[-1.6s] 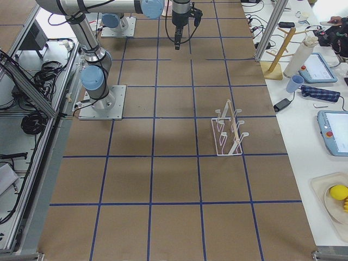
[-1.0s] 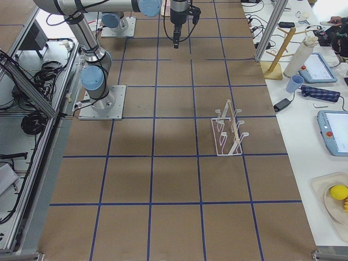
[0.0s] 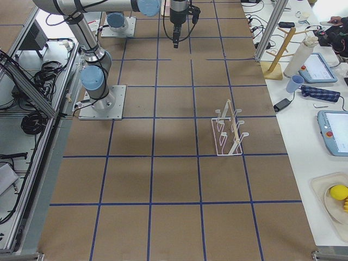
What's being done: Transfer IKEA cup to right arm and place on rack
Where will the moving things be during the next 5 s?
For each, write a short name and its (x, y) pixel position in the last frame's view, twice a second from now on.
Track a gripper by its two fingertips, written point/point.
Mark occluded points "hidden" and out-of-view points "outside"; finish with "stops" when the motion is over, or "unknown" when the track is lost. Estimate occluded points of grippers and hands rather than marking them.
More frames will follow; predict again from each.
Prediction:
robot's right gripper: (178, 37)/(176, 48) (178, 37)/(176, 48) (178, 38)/(176, 49) (178, 39)/(176, 49) (177, 39)/(175, 49) (178, 38)/(176, 49) (178, 36)/(176, 47) (182, 25)/(180, 38) (184, 10)/(182, 27) outside/(186, 18) outside/(187, 11)

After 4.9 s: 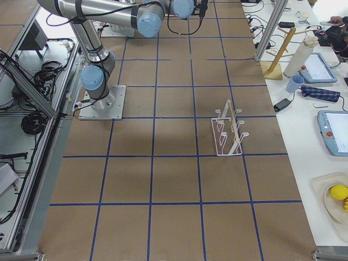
robot's right gripper: outside/(187, 12) outside/(187, 5) outside/(186, 2) outside/(185, 2) outside/(184, 5) outside/(181, 8) outside/(181, 6) outside/(179, 4) outside outside outside

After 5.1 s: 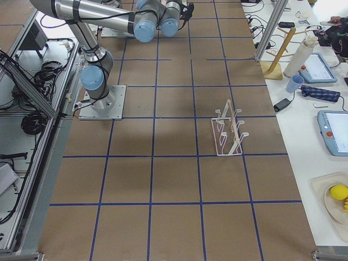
white cup: hidden hidden hidden hidden (190, 15) (187, 40) (187, 63) (193, 79) (201, 89) (210, 98) (213, 102)
robot's right gripper: outside outside outside outside/(186, 0) (192, 8)/(187, 21) (188, 34)/(185, 47) (188, 55)/(186, 66) (194, 72)/(195, 82) (203, 85)/(206, 95) (210, 91)/(213, 100) (213, 96)/(216, 105)

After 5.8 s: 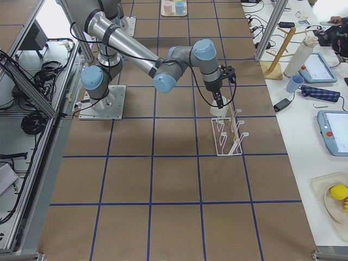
white cup: (219, 107) (218, 109) (218, 112) (217, 114) (215, 116) stops
robot's right gripper: (218, 99)/(221, 108) (218, 102)/(221, 111) (218, 104)/(221, 114) (216, 107)/(219, 116) (216, 109)/(218, 118) (214, 111)/(218, 124) (215, 110)/(218, 123) (208, 96)/(210, 110) (192, 75)/(191, 89) (182, 59)/(179, 72) (179, 45)/(175, 55)

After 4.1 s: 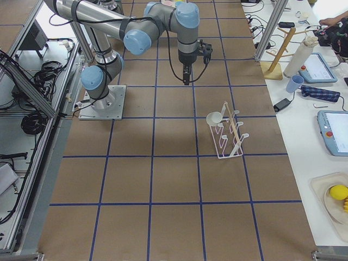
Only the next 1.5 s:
robot's right gripper: (188, 70)/(186, 84) (181, 55)/(178, 67) (178, 42)/(175, 53) (176, 39)/(174, 50)

